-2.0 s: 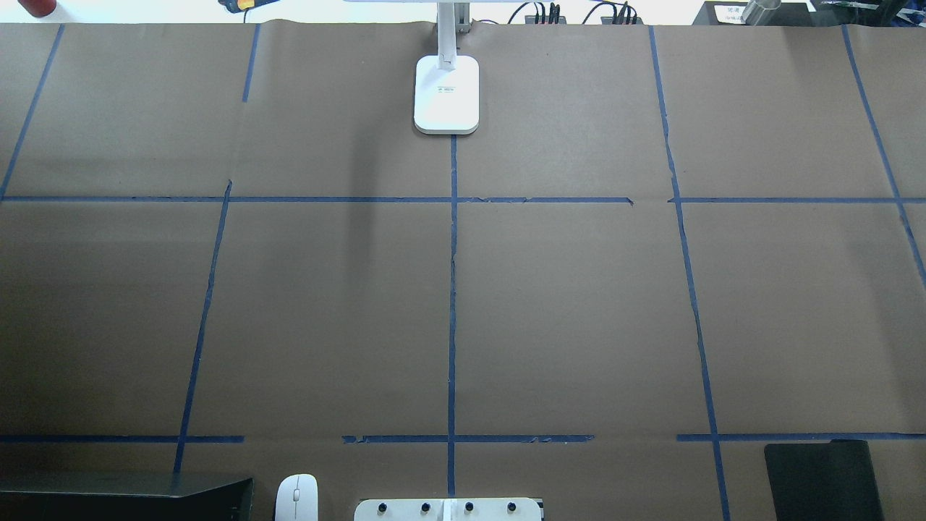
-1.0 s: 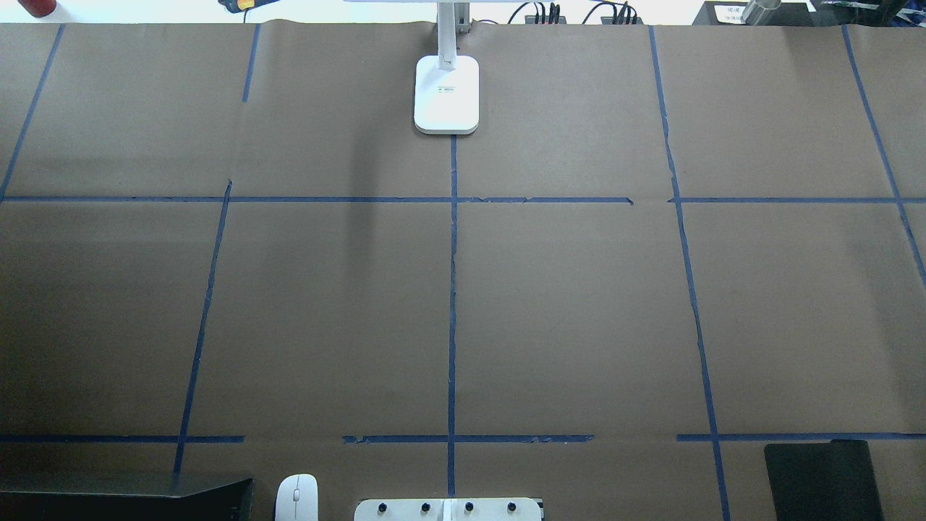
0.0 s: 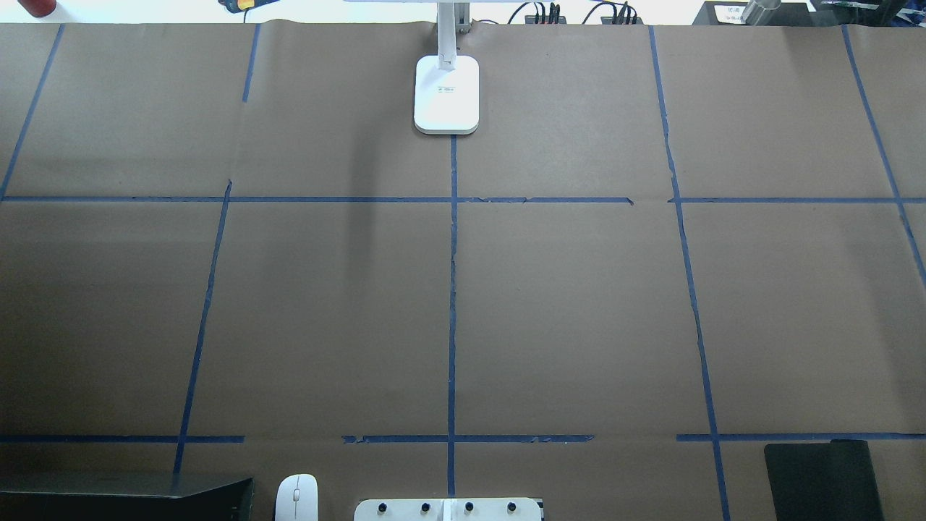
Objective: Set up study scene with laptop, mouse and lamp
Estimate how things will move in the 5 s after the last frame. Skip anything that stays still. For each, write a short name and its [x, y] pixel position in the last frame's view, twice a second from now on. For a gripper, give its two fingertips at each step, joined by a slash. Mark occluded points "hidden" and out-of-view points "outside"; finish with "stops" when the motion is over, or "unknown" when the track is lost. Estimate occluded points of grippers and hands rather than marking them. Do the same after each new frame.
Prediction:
robot's left gripper: outside outside outside outside outside/[22, 339] outside/[52, 378] outside/[25, 398] outside/[33, 456] outside/[34, 461] outside/[57, 455] outside/[94, 465]

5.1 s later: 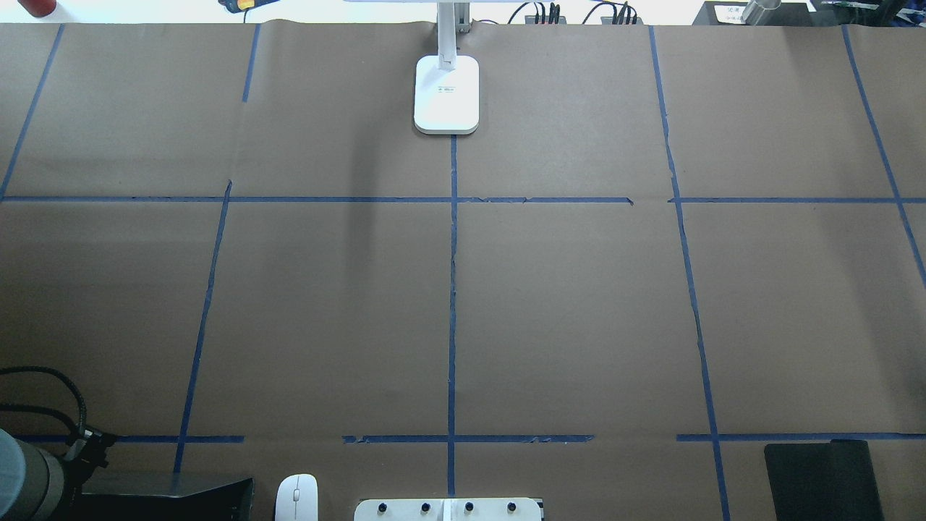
grey open laptop: [124, 512] [124, 512] [124, 512] [116, 511] [116, 469] [143, 379] [219, 284] [292, 236] [362, 233] [414, 233] [427, 228]
robot's left gripper: outside/[95, 466] outside/[93, 469] [50, 494]/[66, 470] [45, 457]/[48, 452] [30, 390]/[33, 386] [63, 277]/[65, 273] [160, 186]/[162, 183] [251, 142]/[252, 139] [349, 145]/[349, 141] [408, 155]/[408, 151] [417, 154]/[417, 150]

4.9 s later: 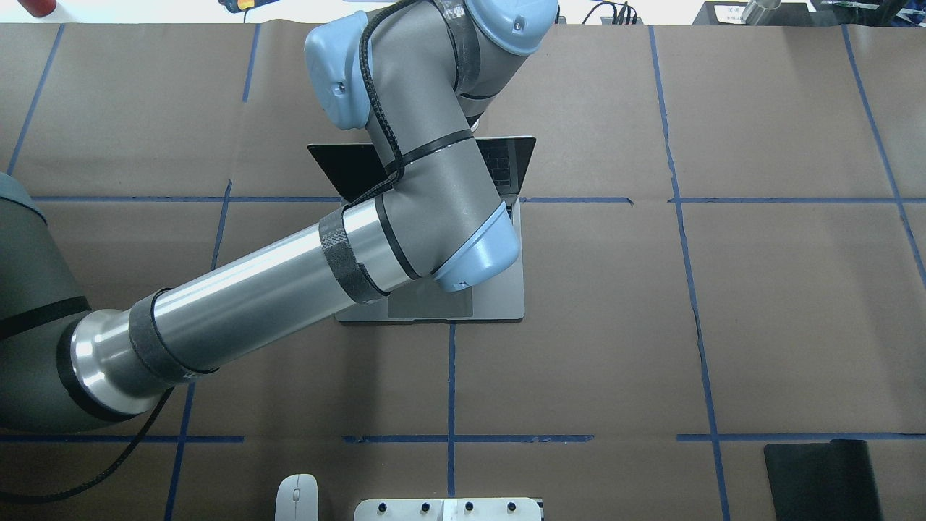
robot's left gripper: [417, 153]/[417, 150] [418, 162]/[418, 140] [426, 172]/[427, 111] [407, 182]/[416, 119] [328, 253]/[362, 195] [271, 319]/[329, 274] [234, 371]/[304, 335] [227, 387]/[300, 357] [234, 400]/[308, 370] stops
robot's right gripper: outside outside outside outside outside outside [897, 278]/outside [883, 336]/outside [854, 376]/[909, 388] [847, 427]/[903, 436] [844, 461]/[902, 468]

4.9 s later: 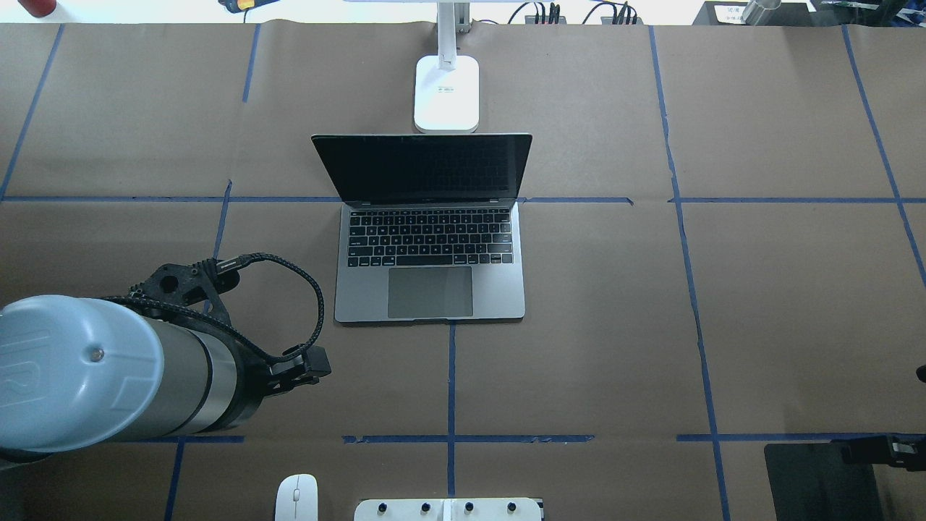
black mouse pad: [823, 489] [823, 489] [823, 489] [818, 488] [798, 473] [735, 425] [672, 377] [608, 317] [575, 271] [570, 257] [578, 256]
robot's right gripper: [845, 455]/[903, 462] [840, 479]/[898, 486] [840, 490]/[895, 495] [857, 492]/[865, 492] [847, 486]/[847, 486] [788, 432]/[789, 432] [710, 368]/[711, 368] [636, 303]/[637, 303] [599, 257]/[600, 257] [598, 240]/[599, 240] [589, 237]/[607, 239]

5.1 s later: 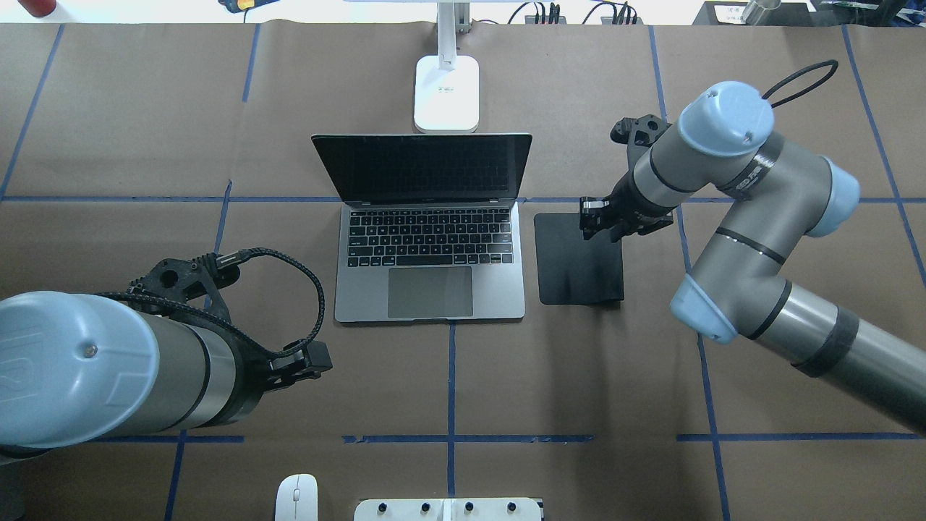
robot's left gripper: [240, 398]/[314, 369] [236, 423]/[312, 405] [255, 471]/[324, 462] [255, 513]/[321, 502] outside outside outside/[328, 519] [269, 506]/[331, 499] stops
robot's right gripper: [590, 234]/[611, 237] [608, 203]/[660, 212] [657, 180]/[716, 188] [710, 168]/[774, 170] [732, 159]/[797, 160] [734, 157]/[799, 158] [736, 160]/[801, 161] stops

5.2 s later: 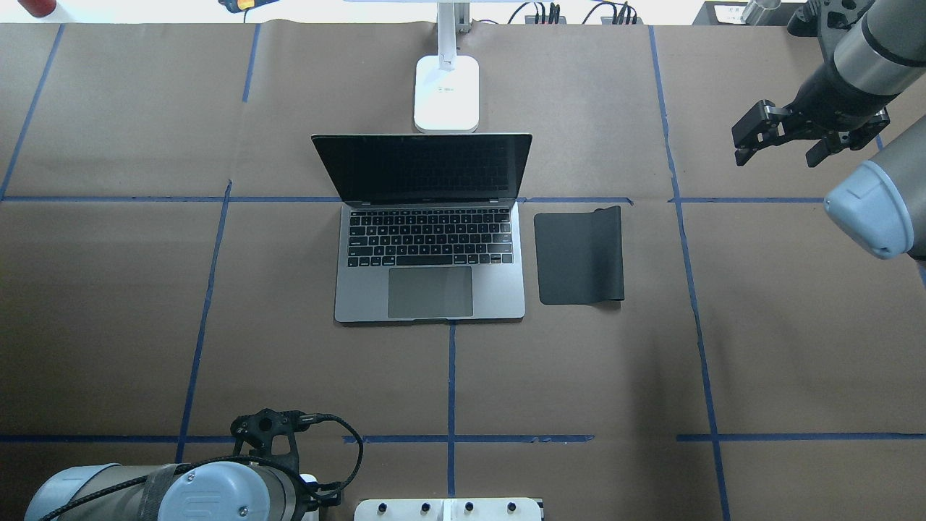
white computer mouse: [297, 505] [301, 496] [305, 452] [351, 378] [446, 335] [506, 301] [542, 273] [570, 252] stops
robot's left gripper: [279, 499]/[328, 494] [290, 487]/[326, 483] [283, 426]/[319, 421] [334, 345]/[370, 341] [432, 309]/[466, 304] [509, 274]/[542, 269] [553, 239]/[586, 233] [552, 229]/[583, 224] [547, 229]/[592, 221] [546, 229]/[599, 219] [537, 234]/[591, 224]
robot's right gripper: [739, 162]/[805, 163] [740, 162]/[806, 163] [762, 156]/[828, 156] [885, 153]/outside outside outside stops

